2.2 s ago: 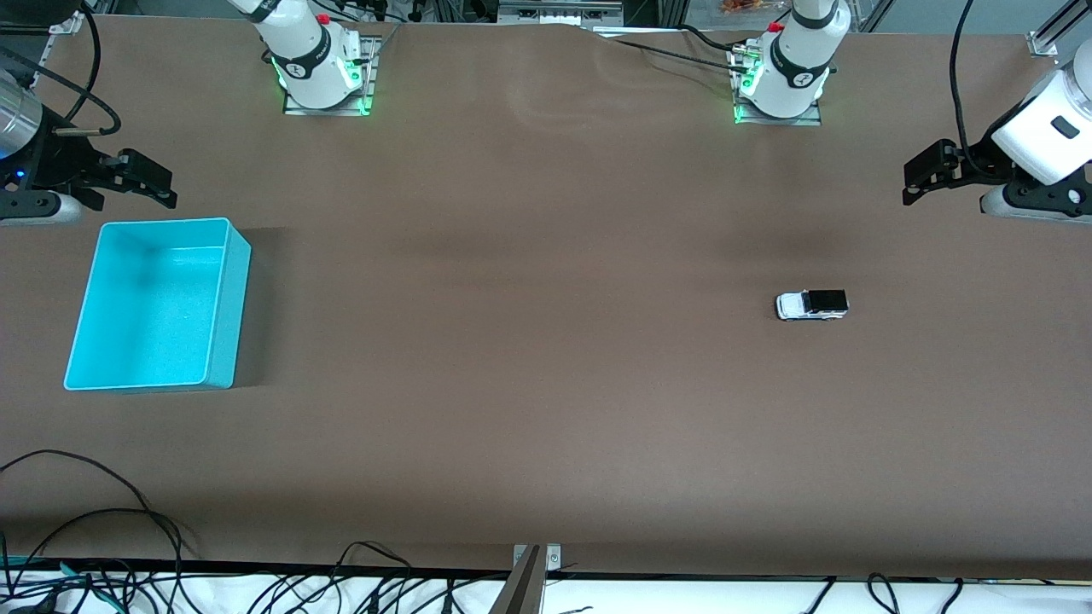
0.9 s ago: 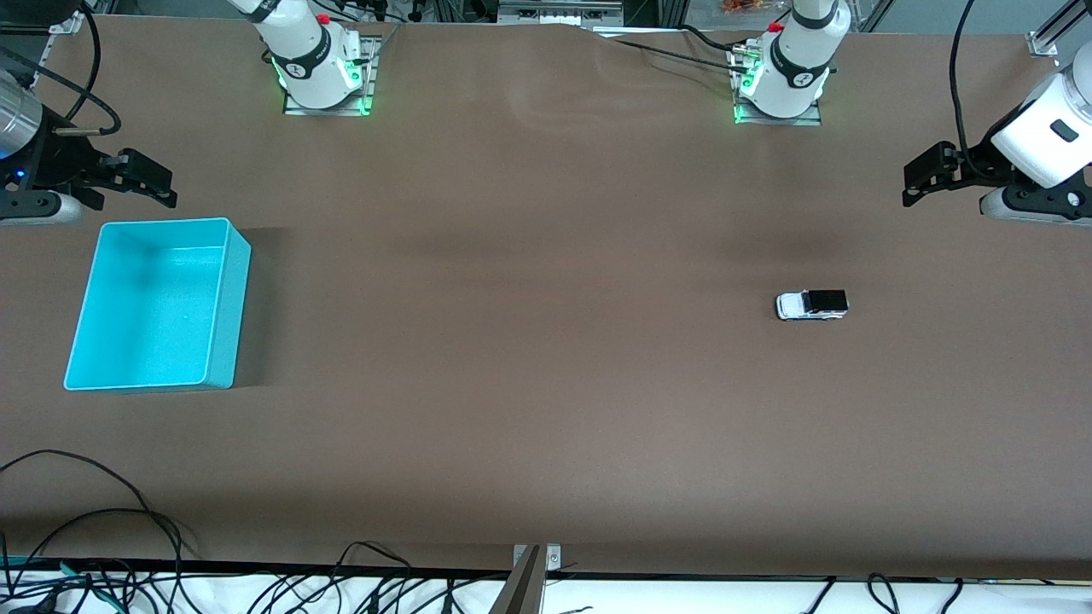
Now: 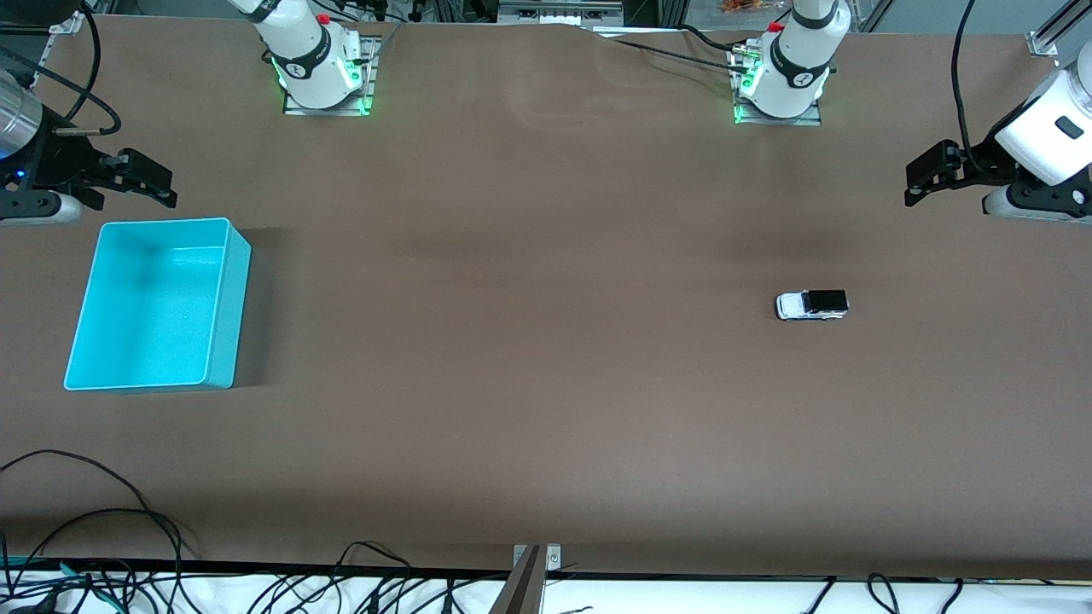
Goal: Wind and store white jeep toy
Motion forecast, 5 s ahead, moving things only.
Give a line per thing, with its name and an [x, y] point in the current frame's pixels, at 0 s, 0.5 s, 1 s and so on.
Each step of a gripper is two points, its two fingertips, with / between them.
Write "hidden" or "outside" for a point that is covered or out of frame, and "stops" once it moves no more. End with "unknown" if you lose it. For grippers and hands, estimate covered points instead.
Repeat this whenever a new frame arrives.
robot's left gripper: [910, 198]/[980, 207] [909, 198]/[979, 207] [903, 197]/[973, 206] [903, 197]/[973, 206] [905, 198]/[975, 207] [892, 227]/[957, 236] [906, 221]/[966, 245] [881, 250]/[928, 283] [869, 266]/[897, 309] [840, 272]/[853, 316] [825, 287]/[831, 328]

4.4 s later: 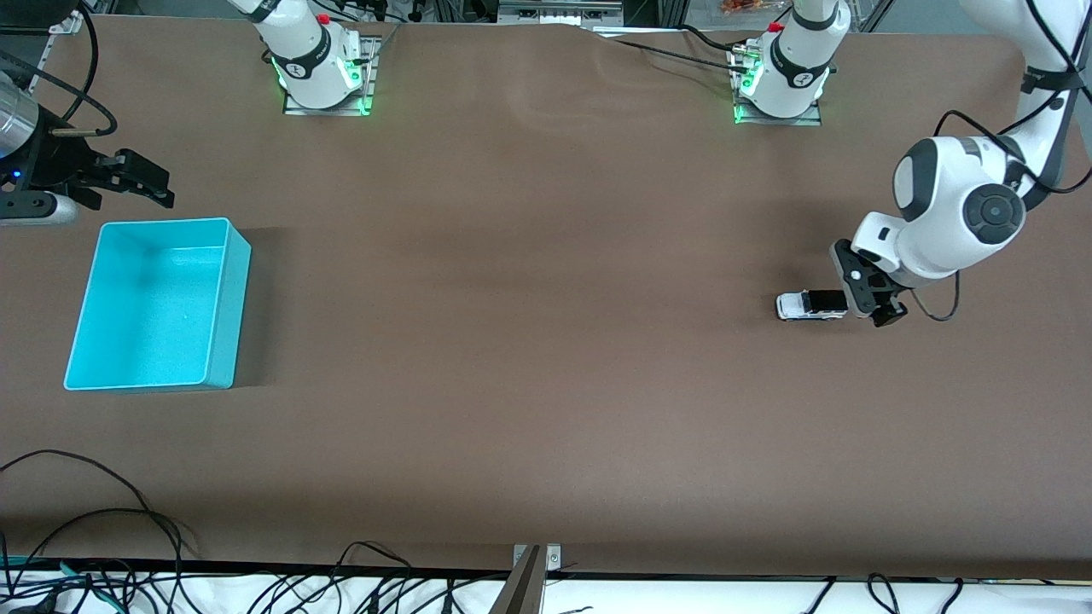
white toy jeep with black roof: [812, 305] [812, 305] [812, 305] [810, 303] [821, 302] [841, 302] [874, 302] [906, 302] [932, 303] [918, 303] [865, 302]
robot's left gripper: [842, 270]/[858, 313] [828, 286]/[835, 328] [819, 280]/[824, 320] [811, 290]/[814, 312] [816, 290]/[818, 312] [845, 290]/[846, 312] [878, 291]/[879, 313] [911, 293]/[913, 315] [939, 291]/[942, 314] [969, 288]/[973, 329] [986, 277]/[998, 325]

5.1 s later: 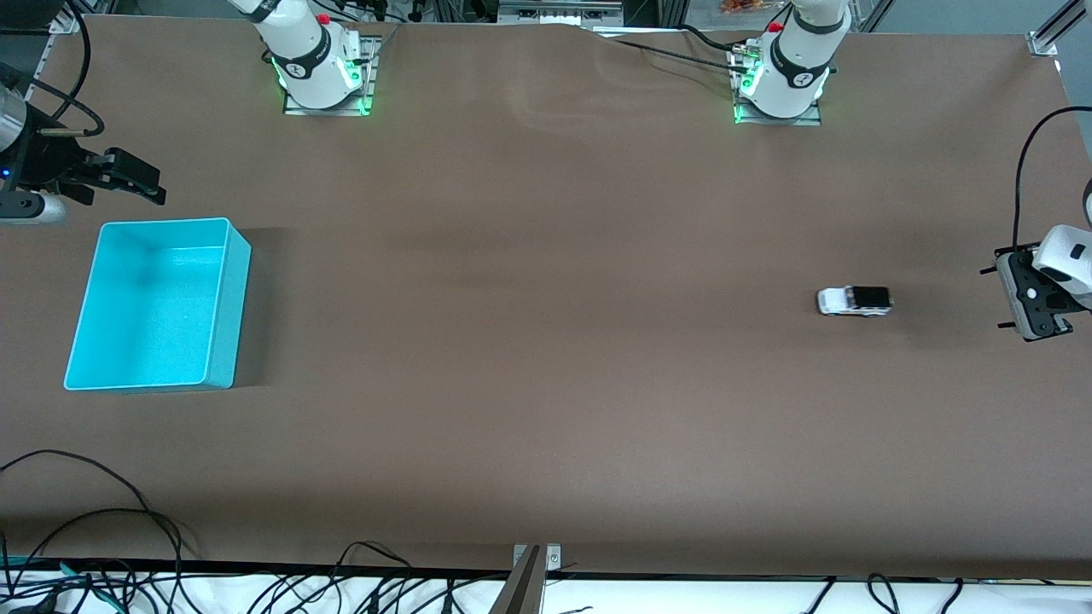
white toy jeep with black roof: [855, 302] [743, 300] [631, 297] [508, 297] [385, 297] [302, 297] [275, 297] stops
robot's left gripper: [981, 275]/[997, 324] [942, 261]/[969, 307] [892, 230]/[929, 273] [871, 220]/[918, 259] [869, 228]/[924, 261] [876, 233]/[934, 260] [904, 190]/[971, 208] [905, 204]/[972, 222] [913, 205]/[981, 222] stops
robot's right gripper: [93, 198]/[159, 198] [93, 198]/[159, 198] [93, 198]/[159, 198] [93, 198]/[159, 198] [91, 199]/[157, 199] [101, 205]/[166, 205] [121, 227]/[182, 207] [161, 263]/[201, 219] [206, 297]/[224, 247] [245, 309]/[254, 263] [264, 322]/[269, 278]

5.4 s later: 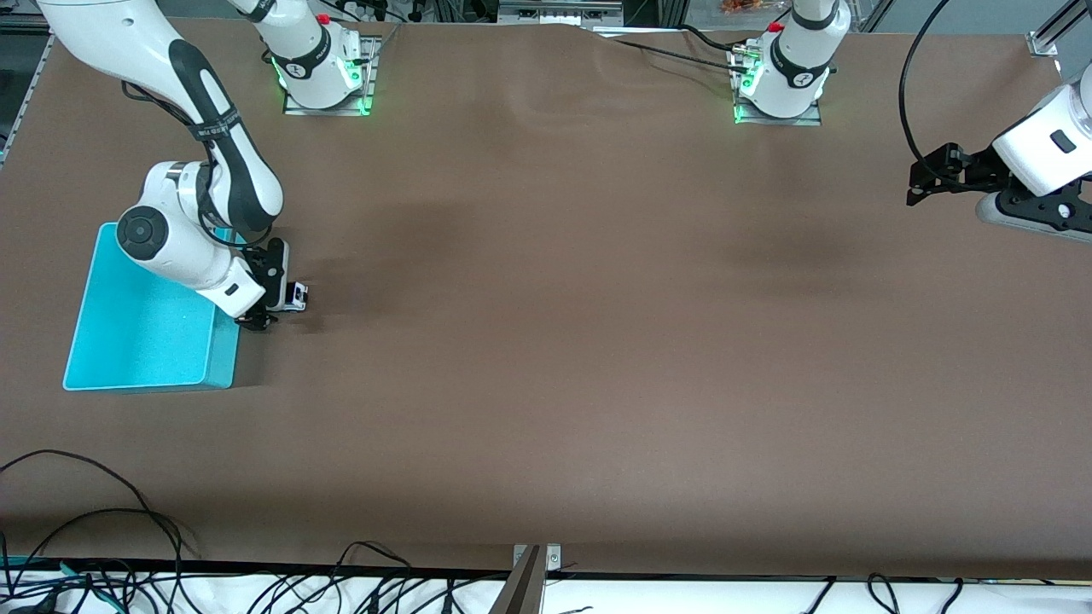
white toy jeep with black roof: [275, 297] [273, 301] [261, 305] [221, 308] [169, 291] [165, 278] [176, 275] [181, 275] stops
robot's right gripper: [270, 319]/[274, 278] [274, 310]/[276, 288] [262, 319]/[264, 294] [218, 323]/[222, 296] [157, 303]/[161, 277] [164, 289]/[166, 265] [180, 286]/[183, 263] [185, 285]/[188, 263] [178, 297]/[183, 254] [138, 303]/[146, 254] [116, 279]/[153, 232]

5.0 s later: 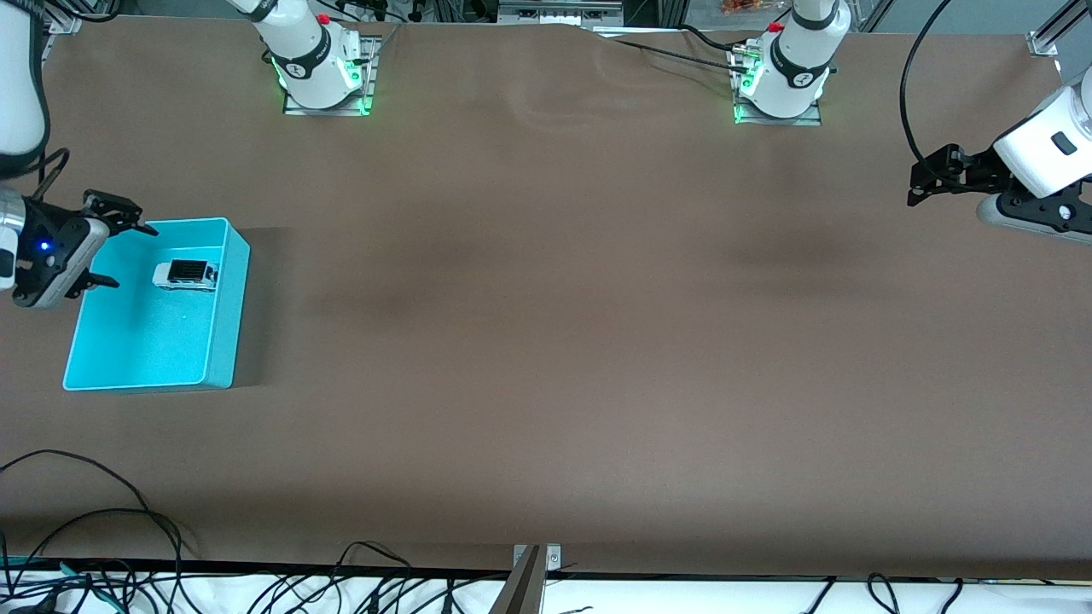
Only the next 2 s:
robot's right gripper: [116, 279]/[153, 232] [105, 249]/[163, 226] [104, 240]/[168, 233] [97, 206]/[161, 201] [115, 167]/[180, 168]

